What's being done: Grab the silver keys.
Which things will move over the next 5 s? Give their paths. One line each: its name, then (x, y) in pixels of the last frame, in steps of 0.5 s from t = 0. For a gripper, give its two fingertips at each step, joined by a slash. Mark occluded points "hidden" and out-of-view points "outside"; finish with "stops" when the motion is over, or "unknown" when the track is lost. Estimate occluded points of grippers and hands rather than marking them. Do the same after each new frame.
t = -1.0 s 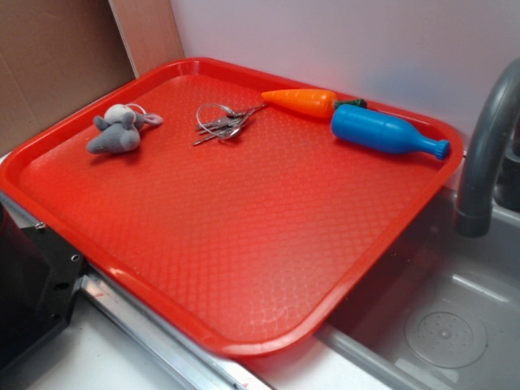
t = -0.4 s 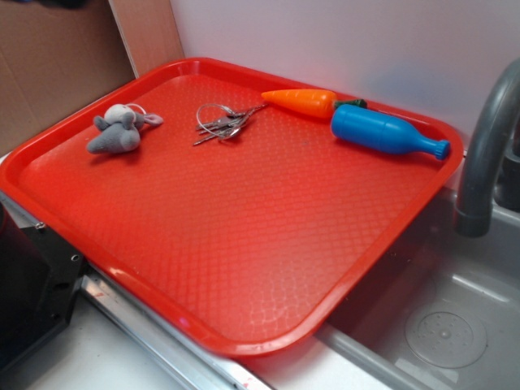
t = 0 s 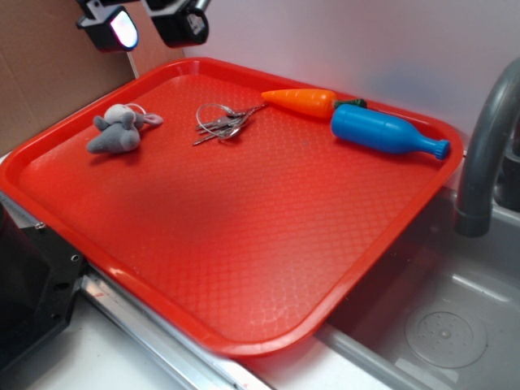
silver keys on a wire ring: (227, 124) (227, 124) (227, 124) (229, 124) (236, 124) (244, 123) (248, 121) stops
robot's right gripper: (133, 51)/(188, 44) (141, 57)/(196, 48) (162, 95)/(212, 88) (196, 114)/(244, 109) (213, 121)/(259, 118) (222, 119)/(248, 118) (225, 118)/(237, 118) (222, 63)/(236, 63) (176, 95)/(213, 91) (189, 115)/(232, 108) (214, 113)/(256, 105)

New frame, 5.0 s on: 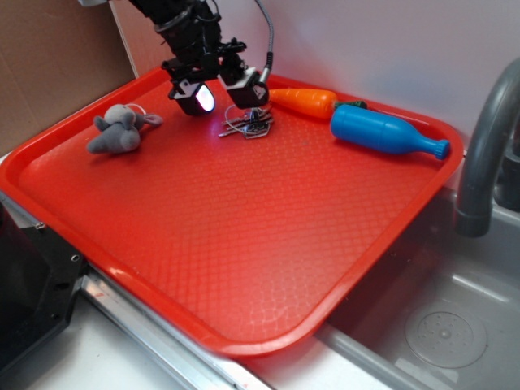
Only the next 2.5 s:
silver keys on a wire ring: (249, 121) (257, 121) (266, 122) (268, 127) (238, 126) (134, 67)
robot's right gripper: (214, 113)/(256, 105) (255, 117)/(297, 112) (265, 122)/(304, 121) (274, 126)/(291, 125) (235, 97)/(247, 97) outside

